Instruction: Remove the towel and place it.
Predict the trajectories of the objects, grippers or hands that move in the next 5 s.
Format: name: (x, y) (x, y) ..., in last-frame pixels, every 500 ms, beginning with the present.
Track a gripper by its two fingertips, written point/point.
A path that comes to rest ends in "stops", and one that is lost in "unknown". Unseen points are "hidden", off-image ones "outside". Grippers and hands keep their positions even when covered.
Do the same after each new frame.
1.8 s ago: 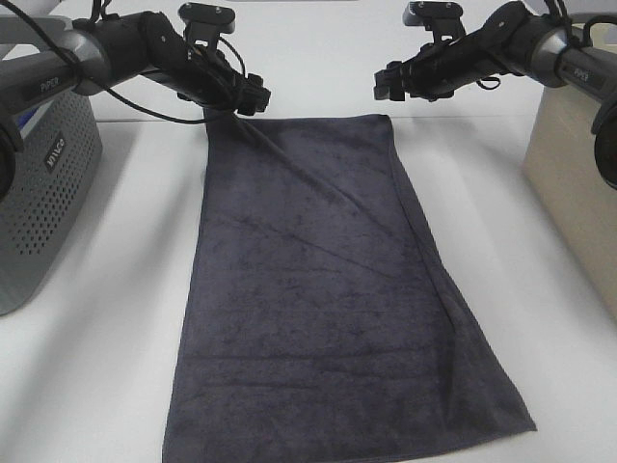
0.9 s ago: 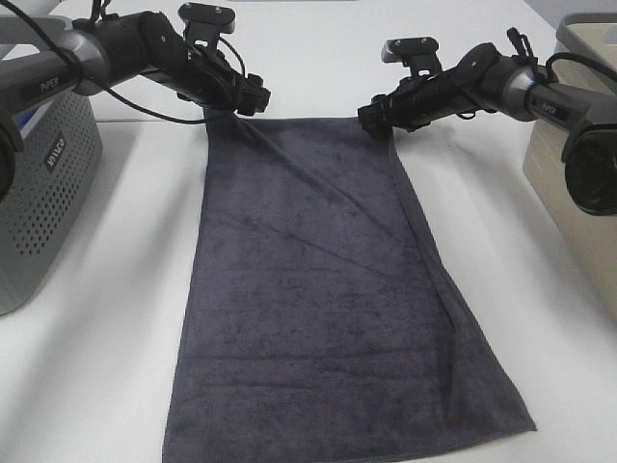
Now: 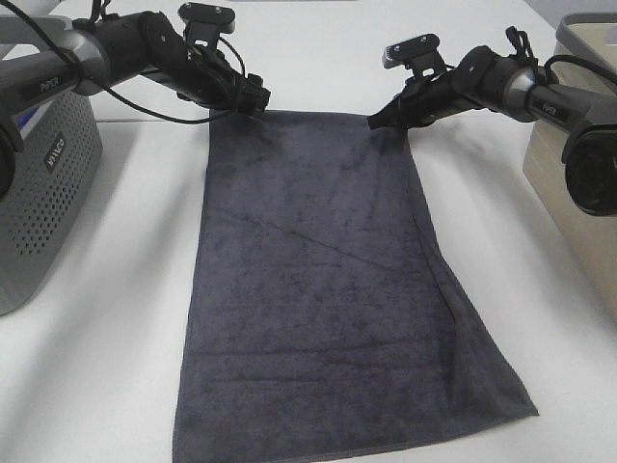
left gripper: (246, 114)/(260, 109) (246, 114)/(260, 110) (246, 116)/(261, 112) (218, 101)/(254, 103) (191, 87)/(246, 94) outside outside outside (46, 12)/(53, 15) (47, 14)/(54, 17) (53, 14)/(61, 17)
right gripper: (370, 125)/(382, 125) (384, 116)/(394, 116) (389, 122)/(408, 126) (413, 97)/(445, 97) (438, 73)/(483, 68) (474, 73)/(527, 69) (515, 129)/(575, 124) (534, 218)/(600, 205) (523, 214)/(579, 195) (497, 196)/(526, 180) (485, 259)/(530, 235)

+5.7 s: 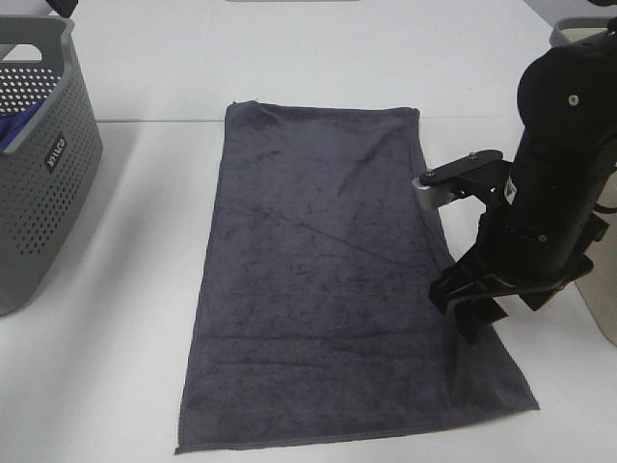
left gripper: (62, 14)/(69, 16) (64, 14)/(72, 16) (68, 14)/(76, 16) (35, 8)/(79, 14) (2, 2)/(82, 12) (4, 2)/(84, 11) (6, 4)/(86, 12) (8, 10)/(86, 16) outside outside outside
right gripper: (470, 342)/(536, 308) (484, 363)/(549, 334) (488, 366)/(554, 348) (492, 374)/(560, 359) (496, 382)/(566, 369) (504, 379)/(579, 375) (524, 358)/(605, 353) (541, 318)/(614, 313) (596, 247)/(615, 241) outside outside

